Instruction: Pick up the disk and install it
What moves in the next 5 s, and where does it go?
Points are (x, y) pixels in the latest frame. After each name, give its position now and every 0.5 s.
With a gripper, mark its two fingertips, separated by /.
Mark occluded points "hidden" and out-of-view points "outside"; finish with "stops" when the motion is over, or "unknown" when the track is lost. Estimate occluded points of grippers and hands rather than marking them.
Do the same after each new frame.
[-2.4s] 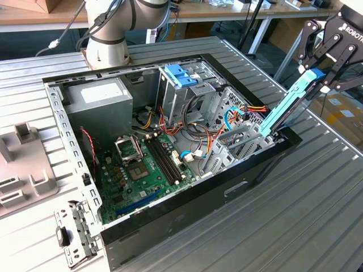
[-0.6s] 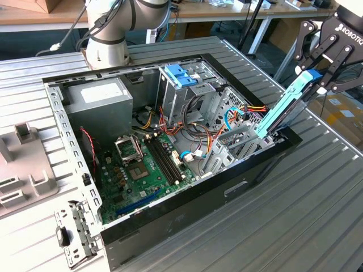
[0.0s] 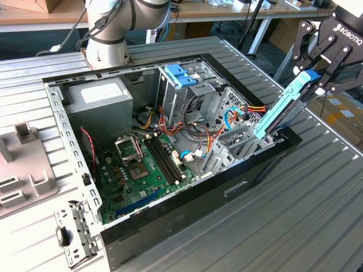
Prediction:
hard disk in blue caddy: (293, 101) (290, 102) (287, 103) (284, 104) (281, 105) (279, 106) (277, 106) (275, 106) (273, 106) (270, 106) (268, 106)
gripper: (294, 86)/(305, 96) (290, 87)/(302, 98) (288, 88)/(299, 99) (285, 89)/(297, 100) (283, 90)/(295, 101) (281, 90)/(293, 101) (278, 91)/(290, 102) (276, 91)/(288, 103) (274, 91)/(286, 102) (272, 91)/(284, 102) (270, 91)/(281, 102)

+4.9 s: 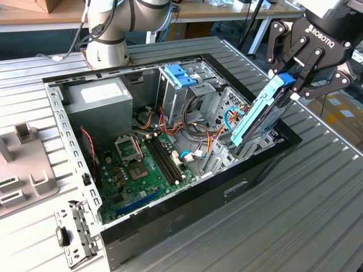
hard disk in blue caddy: (269, 106) (266, 104) (263, 103) (261, 101) (254, 100) (255, 102) (256, 105) (256, 106) (256, 107) stops
gripper: (270, 91)/(281, 102) (268, 90)/(279, 102) (265, 89)/(276, 100) (261, 86)/(272, 97) (254, 85)/(264, 96) (257, 88)/(267, 99) (257, 91)/(268, 101) (257, 92)/(267, 103) stops

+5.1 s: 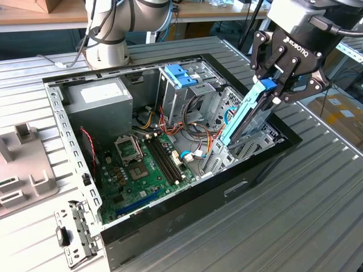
hard disk in blue caddy: (255, 109) (254, 110) (254, 111) (254, 112) (253, 112) (252, 113) (252, 114) (251, 115) stops
gripper: (256, 95)/(266, 106) (255, 96)/(266, 106) (255, 96)/(265, 107) (254, 97)/(265, 108) (254, 98)/(264, 109) (253, 99)/(263, 110) (253, 100)/(263, 111) (252, 101)/(262, 112) stops

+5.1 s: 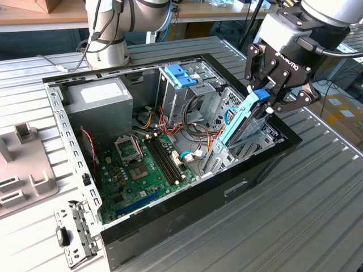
hard disk in blue caddy: (250, 117) (249, 118) (248, 119) (245, 124) (228, 149) stops
gripper: (251, 104)/(261, 114) (250, 105)/(260, 115) (250, 106)/(259, 116) (250, 106)/(259, 117) (248, 104)/(261, 118) (249, 105)/(260, 118) (254, 111)/(254, 112) (254, 111)/(254, 112) stops

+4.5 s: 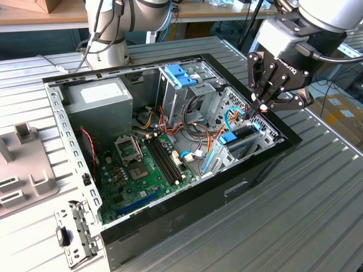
gripper: (255, 111)/(255, 111) (257, 110)/(257, 111) (261, 109)/(261, 109) (264, 108)/(264, 108) (267, 107)/(267, 107) (268, 107)/(268, 108) (267, 110)/(268, 111) (269, 110)/(269, 110) stops

